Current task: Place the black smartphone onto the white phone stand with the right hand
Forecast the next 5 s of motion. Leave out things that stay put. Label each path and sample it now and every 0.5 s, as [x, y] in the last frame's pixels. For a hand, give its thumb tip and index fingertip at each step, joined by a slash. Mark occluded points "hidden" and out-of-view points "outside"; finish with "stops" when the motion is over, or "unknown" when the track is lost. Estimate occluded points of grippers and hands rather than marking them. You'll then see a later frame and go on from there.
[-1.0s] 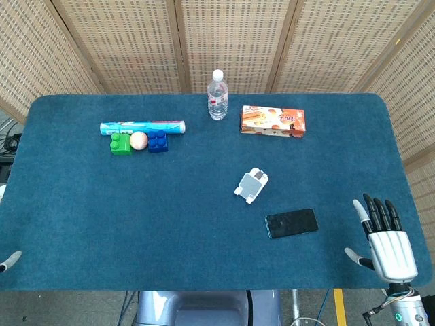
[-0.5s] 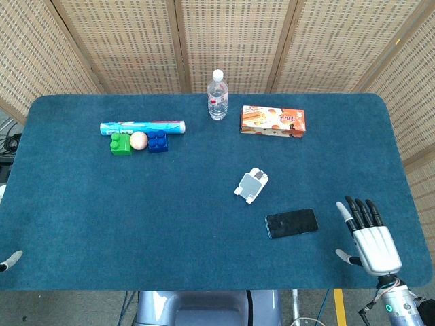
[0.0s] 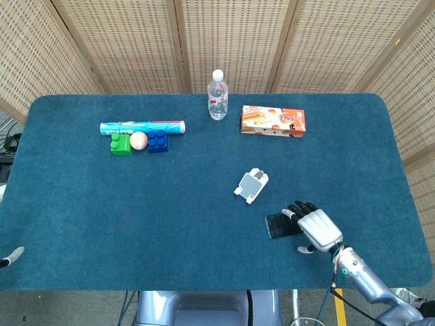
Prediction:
black smartphone: [292, 223] [292, 223] [292, 223] [292, 225] [290, 229] [285, 221] [272, 182] [250, 170] [249, 180] [255, 181] [254, 185]
right robot hand: [298, 249]/[283, 211] [290, 241]/[276, 207] [293, 240]/[280, 208] [294, 240]/[284, 211] [291, 242]/[281, 215] [290, 234]/[277, 209] [283, 193]/[255, 184] [266, 177]/[231, 170] [267, 179]/[238, 169] [271, 185]/[249, 169] [270, 188]/[249, 173]

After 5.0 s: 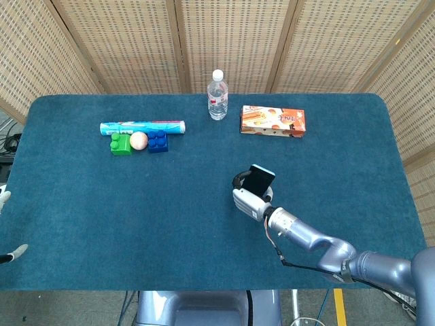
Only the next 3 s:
black smartphone: [254, 185] [252, 185] [252, 185] [254, 179] [251, 175] [253, 177] [254, 178]
right robot hand: [270, 188]/[249, 173] [268, 187]/[248, 172] [268, 187]/[249, 172] [267, 184]/[238, 165] [264, 183]/[236, 164] [265, 182]/[237, 163] [266, 186]/[246, 164]

